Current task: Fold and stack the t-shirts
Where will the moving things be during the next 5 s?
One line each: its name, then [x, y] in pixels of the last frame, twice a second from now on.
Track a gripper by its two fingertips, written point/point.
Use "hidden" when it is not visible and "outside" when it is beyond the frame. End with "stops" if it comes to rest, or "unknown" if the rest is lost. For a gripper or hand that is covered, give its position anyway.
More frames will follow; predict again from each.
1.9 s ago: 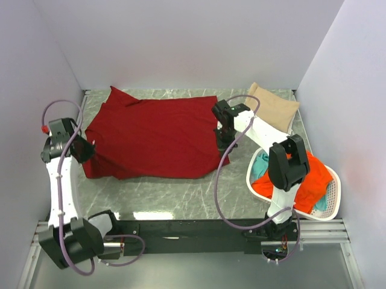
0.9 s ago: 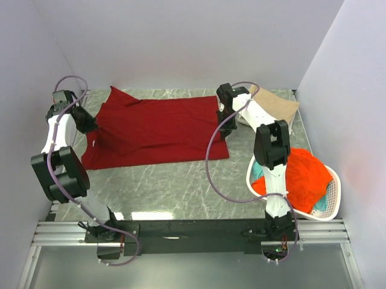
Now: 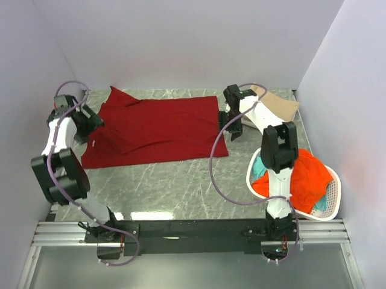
robot's left gripper: [91, 139]/[104, 126] [96, 169]/[109, 155] [95, 173]/[106, 159] [94, 173]/[104, 158] [92, 171]/[102, 157] [107, 157]/[119, 147] [120, 154]/[128, 148] [123, 153]/[127, 150] [124, 151]/[128, 148] stops
robot's right gripper: [220, 139]/[231, 141] [221, 150]/[230, 152] [224, 155]/[228, 155] [228, 155]/[228, 155] [228, 153]/[233, 153] [226, 142]/[234, 143] stops

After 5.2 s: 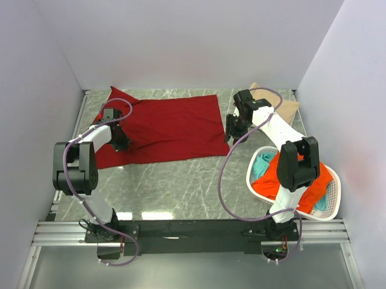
dark red t-shirt: [156, 129] [156, 129] [156, 129] [156, 129] [156, 130] [156, 131] [156, 139] [155, 151] [156, 158] stops
robot's left gripper: [127, 148]/[127, 148] [136, 134]/[136, 134] [141, 129]/[141, 129] [144, 128]/[152, 123] [135, 129]/[148, 119] [133, 143]/[146, 133] [130, 153]/[143, 142] [127, 171]/[141, 158] [124, 151]/[139, 138] [129, 154]/[143, 142] [130, 155]/[142, 143]
robot's right gripper: [225, 143]/[232, 144] [225, 143]/[232, 144] [225, 143]/[233, 145] [222, 139]/[230, 140] [205, 133]/[212, 134] [207, 146]/[213, 147] [211, 159]/[217, 160] [213, 181]/[220, 182] [203, 145]/[210, 146] [207, 160]/[214, 160] [209, 164]/[216, 165]

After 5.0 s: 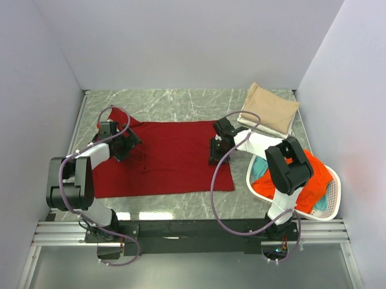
dark red t-shirt: [155, 159] [156, 166] [156, 166] [156, 166] [156, 166] [156, 166] [156, 166] [156, 166] [156, 166] [157, 160] [159, 151]
robot's left gripper: [130, 155]/[142, 143] [129, 166]/[142, 152] [122, 134]/[136, 121] [120, 130]/[133, 117] [119, 125]/[132, 114] [117, 119]/[127, 111] [110, 116]/[119, 110] [112, 114]/[118, 110] [117, 112]/[117, 112] [117, 102]/[117, 102] [116, 89]/[116, 89]
robot's right gripper: [209, 164]/[216, 165] [216, 172]/[223, 173] [221, 121]/[228, 122] [220, 125]/[227, 126] [223, 126]/[223, 127] [223, 129]/[223, 129] [223, 129]/[223, 129] [224, 130]/[224, 130] [224, 131]/[224, 131] [223, 121]/[223, 121] [226, 107]/[226, 107]

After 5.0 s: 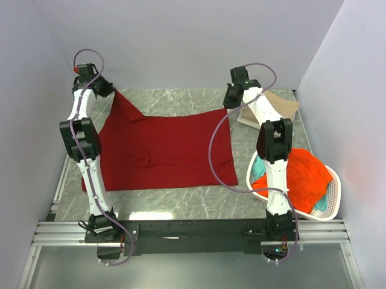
dark red t-shirt: [159, 151] [159, 153] [159, 157] [159, 161] stops
robot's left gripper: [115, 89]/[115, 89] [113, 105]/[113, 105] [105, 120]/[105, 120] [99, 128]/[99, 128] [99, 140]/[99, 140] [99, 146]/[99, 146] [102, 145]/[102, 145] [99, 143]/[99, 143] stops
robot's right gripper: [226, 108]/[226, 108] [228, 119]/[228, 119] [233, 130]/[233, 130] [234, 141]/[234, 141] [233, 151]/[233, 151] [234, 156]/[236, 156] [206, 140]/[211, 140] [136, 153]/[141, 152] [124, 162]/[129, 160] [126, 165]/[133, 162] [126, 163]/[132, 160]

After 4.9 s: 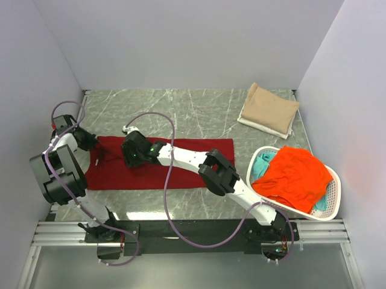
robot's left gripper: [99, 141]/[99, 141] [99, 141]/[99, 141] [98, 141]/[98, 141] [101, 149]/[101, 149] [105, 165]/[105, 165] [104, 179]/[108, 171] [100, 165]/[106, 153] [104, 148]/[107, 140] [106, 152]/[109, 144] [103, 140]/[107, 134] [108, 127]/[113, 121]
robot's right gripper: [126, 164]/[133, 161] [130, 159]/[130, 159] [136, 162]/[136, 162] [146, 159]/[146, 159] [153, 162]/[153, 162] [155, 166]/[155, 166] [165, 166]/[169, 165] [197, 144]/[201, 144] [208, 147]/[212, 147] [211, 146]/[215, 146] [214, 151]/[217, 152]

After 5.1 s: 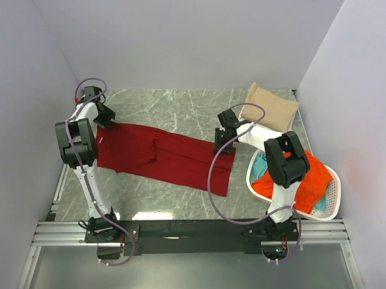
dark red t-shirt: [162, 156] [164, 160] [165, 162] [165, 161] [167, 161] [169, 161] [169, 160] [170, 158] [170, 155] stops
robot's left gripper: [109, 126]/[114, 120] [110, 129]/[116, 123] [115, 120]/[122, 113] [135, 140]/[142, 134] [145, 123]/[152, 119] [157, 120]/[165, 117] [151, 117]/[158, 112] [149, 130]/[156, 125] [160, 120]/[168, 116] [166, 114]/[179, 108] [142, 125]/[157, 117]
robot's right gripper: [214, 154]/[218, 154] [216, 165]/[220, 165] [219, 160]/[223, 160] [217, 180]/[220, 180] [202, 190]/[206, 189] [189, 196]/[192, 194] [193, 191]/[197, 190] [189, 197]/[193, 196] [174, 202]/[177, 200] [172, 196]/[176, 194] [198, 201]/[203, 199]

